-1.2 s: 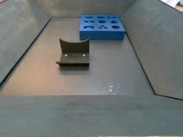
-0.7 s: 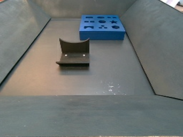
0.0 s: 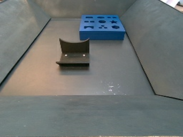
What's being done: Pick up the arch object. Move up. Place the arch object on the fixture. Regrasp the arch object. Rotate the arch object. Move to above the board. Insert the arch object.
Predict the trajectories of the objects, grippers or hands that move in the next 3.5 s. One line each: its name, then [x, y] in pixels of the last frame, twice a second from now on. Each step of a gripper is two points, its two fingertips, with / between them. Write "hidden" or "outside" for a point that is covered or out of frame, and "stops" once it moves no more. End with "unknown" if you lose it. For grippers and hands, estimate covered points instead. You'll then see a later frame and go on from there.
yellow arch block: hidden [97, 0] [93, 3] [92, 12] [91, 16] [90, 17] [88, 16] [93, 22]
gripper: outside outside outside [87, 11]/[95, 11] [87, 15]/[94, 15] [86, 16]/[93, 16] [84, 15]/[92, 15] [89, 20]/[96, 20]

